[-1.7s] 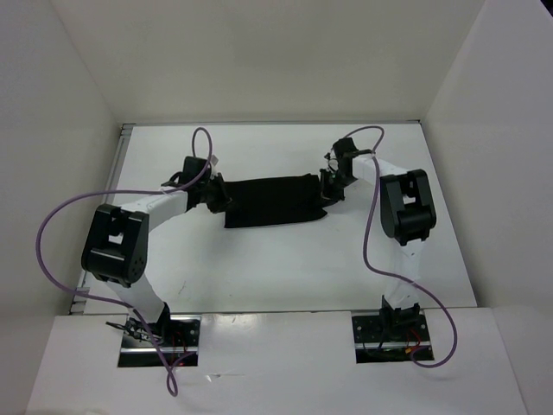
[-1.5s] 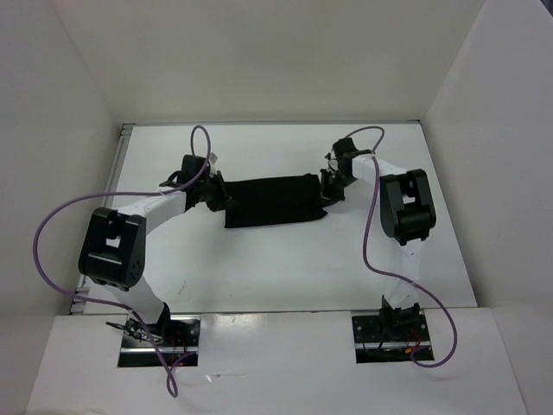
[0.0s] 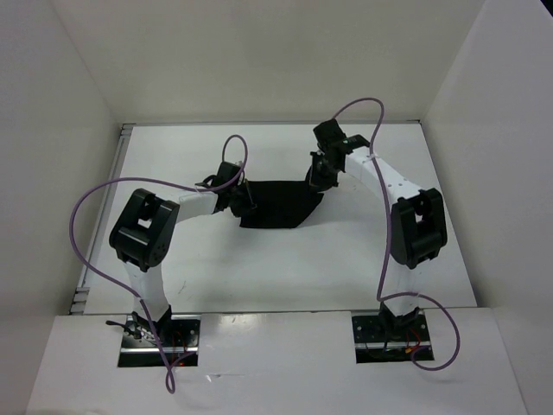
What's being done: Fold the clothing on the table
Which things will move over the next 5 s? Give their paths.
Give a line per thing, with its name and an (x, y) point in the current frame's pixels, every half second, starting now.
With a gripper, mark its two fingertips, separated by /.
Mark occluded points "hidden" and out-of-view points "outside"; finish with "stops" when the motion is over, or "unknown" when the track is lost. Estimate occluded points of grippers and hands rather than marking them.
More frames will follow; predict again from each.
black cloth: (277, 203) (271, 206) (265, 208) (259, 211) stops
robot's left gripper: (260, 212)/(260, 212) (259, 213)/(259, 213) (258, 211)/(258, 211) (246, 213)/(246, 213) (226, 143)/(226, 143) (235, 199)/(247, 195) (246, 198)/(259, 196) (248, 205)/(258, 204) (242, 214)/(244, 213) (231, 202)/(231, 202) (218, 198)/(242, 194)
robot's right gripper: (312, 192)/(312, 192) (273, 196)/(273, 196) (257, 208)/(257, 208) (248, 209)/(253, 210) (263, 172)/(268, 174) (287, 189)/(293, 192) (291, 191)/(298, 193) (294, 190)/(300, 192) (294, 190)/(300, 192) (294, 197)/(300, 200) (293, 201)/(299, 204)

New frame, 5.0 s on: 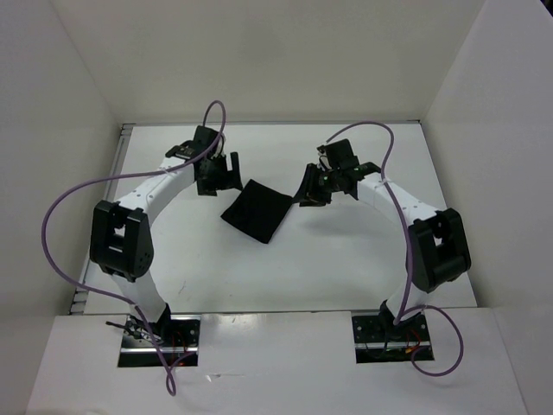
black cloth: (258, 211) (258, 211) (258, 211) (256, 210) (252, 206) (250, 203) (252, 202) (255, 202) (257, 202) (253, 204) (247, 208)
robot's left gripper: (218, 194)/(242, 189) (227, 221)/(244, 218) (234, 218)/(243, 217) (238, 207)/(238, 207) (224, 202)/(224, 202) (219, 197)/(219, 197) (213, 174)/(229, 165) (228, 189)/(241, 182) (252, 207)/(258, 204) (244, 219)/(247, 217) (230, 214)/(244, 209)
robot's right gripper: (293, 201)/(299, 204) (293, 201)/(299, 203) (292, 200)/(299, 202) (292, 200)/(299, 203) (292, 203)/(294, 204) (271, 207)/(271, 207) (271, 209)/(271, 209) (271, 188)/(276, 189) (252, 176)/(252, 176) (267, 177)/(267, 177) (298, 157)/(301, 157)

